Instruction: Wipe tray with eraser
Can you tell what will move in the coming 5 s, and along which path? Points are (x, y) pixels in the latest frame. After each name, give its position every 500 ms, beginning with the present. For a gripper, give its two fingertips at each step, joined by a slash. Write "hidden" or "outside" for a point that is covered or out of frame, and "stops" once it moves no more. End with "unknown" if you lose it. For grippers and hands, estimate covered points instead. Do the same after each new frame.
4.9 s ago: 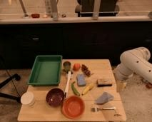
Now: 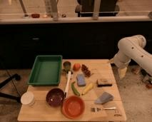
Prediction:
robot's right gripper: (119, 78)/(107, 65) (120, 78)/(107, 65) (121, 78)/(107, 66) (122, 78)/(107, 67) (123, 78)/(107, 68) (121, 80)/(108, 68) (119, 83)/(109, 69) (116, 85)/(107, 71) (112, 86)/(105, 72) (108, 87)/(102, 73) (108, 89)/(102, 75)

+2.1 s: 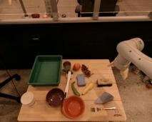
wooden eraser with black felt: (104, 83) (104, 83) (104, 83) (104, 83) (104, 83) (104, 83) (104, 83) (103, 82) (102, 82) (101, 81) (100, 81)
robot's right gripper: (123, 78)/(108, 68) (121, 81)/(108, 68) (118, 84)/(108, 70) (116, 85)/(107, 71) (111, 86)/(105, 72) (108, 87)/(102, 73) (108, 89)/(103, 76) (108, 90)/(102, 77) (108, 90)/(102, 77) (108, 90)/(102, 77) (107, 89)/(102, 78)

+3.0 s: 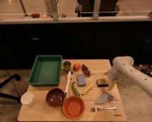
wooden eraser with black felt: (104, 83) (103, 82) (102, 82) (101, 81) (100, 81) (98, 80) (97, 80) (96, 79) (95, 79) (94, 78) (92, 78)
robot's right gripper: (108, 89)/(103, 76) (108, 90)/(102, 77) (108, 90)/(102, 77) (108, 90)/(102, 77) (107, 89)/(102, 78) (105, 85)/(104, 82) (105, 83)/(105, 82) (104, 82)/(104, 81) (102, 80)/(102, 79) (97, 78)/(97, 77) (92, 77)/(92, 76)

